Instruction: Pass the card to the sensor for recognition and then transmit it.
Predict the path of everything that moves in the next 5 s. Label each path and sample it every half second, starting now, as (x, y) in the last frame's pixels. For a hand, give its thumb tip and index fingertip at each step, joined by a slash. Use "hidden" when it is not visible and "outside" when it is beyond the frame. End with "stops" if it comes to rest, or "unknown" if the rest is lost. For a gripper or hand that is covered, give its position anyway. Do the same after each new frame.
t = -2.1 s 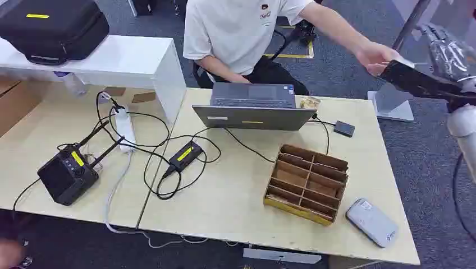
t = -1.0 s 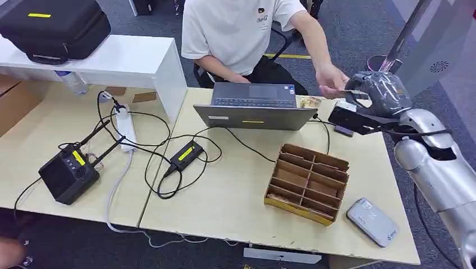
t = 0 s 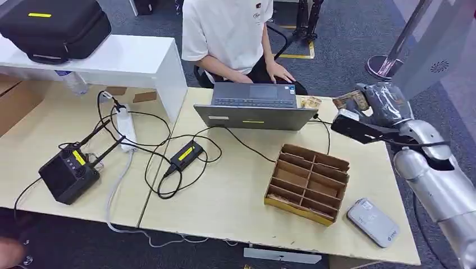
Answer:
brown and gold card: (351, 102) (365, 147) (383, 172) (389, 186) (388, 192) (370, 211) (365, 212) (364, 192) (372, 149) (368, 97) (347, 36)
right robot hand: (352, 105)/(359, 91) (365, 149)/(370, 136) (384, 172)/(388, 161) (390, 186)/(395, 176) (389, 193)/(393, 182) (371, 210)/(375, 200) (365, 210)/(369, 201) (365, 191)/(369, 181) (373, 149)/(377, 138) (368, 97)/(374, 84) (346, 36)/(354, 20)
human hand on the left: (248, 80)/(253, 84) (237, 79)/(235, 84) (225, 73)/(224, 81) (205, 59)/(203, 67) (205, 61)/(202, 71) (205, 59)/(201, 67) (204, 59)/(201, 66) (203, 58)/(199, 65) (201, 57)/(198, 65) (237, 52)/(234, 60) (327, 40)/(325, 49)
human hand on the right: (274, 82)/(291, 82) (283, 83)/(299, 84) (283, 81)/(297, 80) (276, 62)/(285, 68) (269, 33)/(283, 34) (266, 25)/(277, 26) (266, 26)/(278, 27) (266, 26)/(278, 28) (266, 25)/(279, 29) (267, 23)/(278, 27) (269, 20)/(277, 22)

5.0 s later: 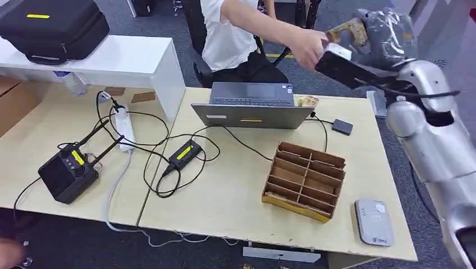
brown and gold card: (347, 36) (289, 41) (289, 52) hidden hidden hidden (306, 99) (307, 101) stops
right robot hand: (346, 36)/(354, 20) (286, 48)/(287, 32) (286, 56)/(288, 40) (283, 78)/(285, 46) (280, 99)/(283, 51) (281, 119)/(289, 61) (300, 174)/(324, 122) (310, 223)/(338, 174) (306, 242)/(322, 192) (299, 254)/(304, 204) (293, 253)/(296, 205)
human hand on the left: (327, 40)/(325, 49) (288, 37)/(293, 46) (283, 51)/(285, 62) (289, 66)/(294, 74) (295, 80)/(303, 86) (299, 95)/(310, 97) (300, 101)/(315, 104) (300, 102)/(313, 107) (300, 104)/(311, 107) (293, 92)/(303, 96) (261, 87)/(272, 91)
human hand on the right: (269, 20)/(277, 22) outside (283, 39)/(293, 39) (284, 41)/(295, 40) (286, 42)/(298, 41) stops

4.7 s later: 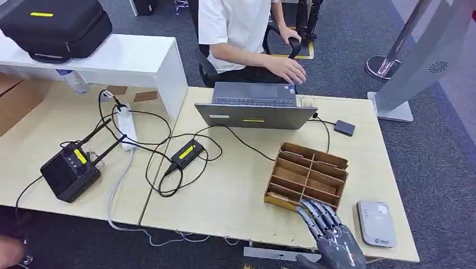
right robot hand: (297, 257)/(298, 208) (291, 250)/(294, 204) (283, 243)/(290, 197) (283, 236)/(294, 191) (289, 228)/(302, 185) (298, 222)/(313, 180) (318, 221)/(337, 180) (325, 226)/(345, 185) (323, 234)/(343, 194) (320, 243)/(340, 203) (309, 241)/(329, 201)
human hand on the left: (286, 80)/(297, 85) (245, 92)/(256, 94) (244, 93)/(255, 94) (243, 90)/(252, 92) (241, 84)/(247, 88) (237, 80)/(239, 85) (226, 80)/(224, 86) (221, 80)/(217, 87) stops

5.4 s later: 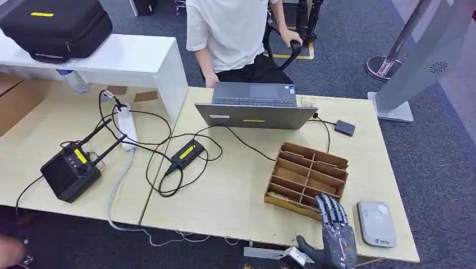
right robot hand: (298, 238)/(318, 196) (299, 233)/(318, 191) (308, 223)/(326, 182) (314, 215)/(333, 175) (315, 213)/(335, 175) (317, 212)/(337, 173) (319, 210)/(338, 173) (323, 204)/(335, 181) (329, 199)/(331, 194) stops

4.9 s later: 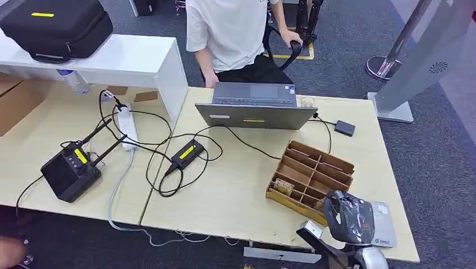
right robot hand: (327, 200)/(329, 194) (328, 197)/(331, 191) (331, 179)/(333, 173) (332, 166)/(334, 160) (312, 173)/(335, 134) (308, 175)/(329, 134) (307, 172)/(324, 131) (316, 167)/(331, 126) (321, 169)/(336, 129) (325, 174)/(340, 134) (323, 176)/(338, 135)

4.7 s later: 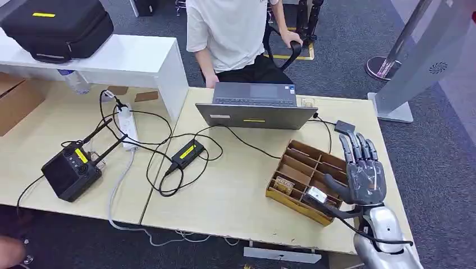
right robot hand: (326, 176)/(341, 136) (321, 176)/(336, 134) (317, 175)/(330, 132) (316, 174)/(326, 129) (316, 172)/(322, 127) (320, 171)/(323, 125) (323, 172)/(327, 125) (328, 169)/(330, 135) (333, 164)/(335, 151) (333, 164)/(335, 155) (332, 165)/(335, 156)

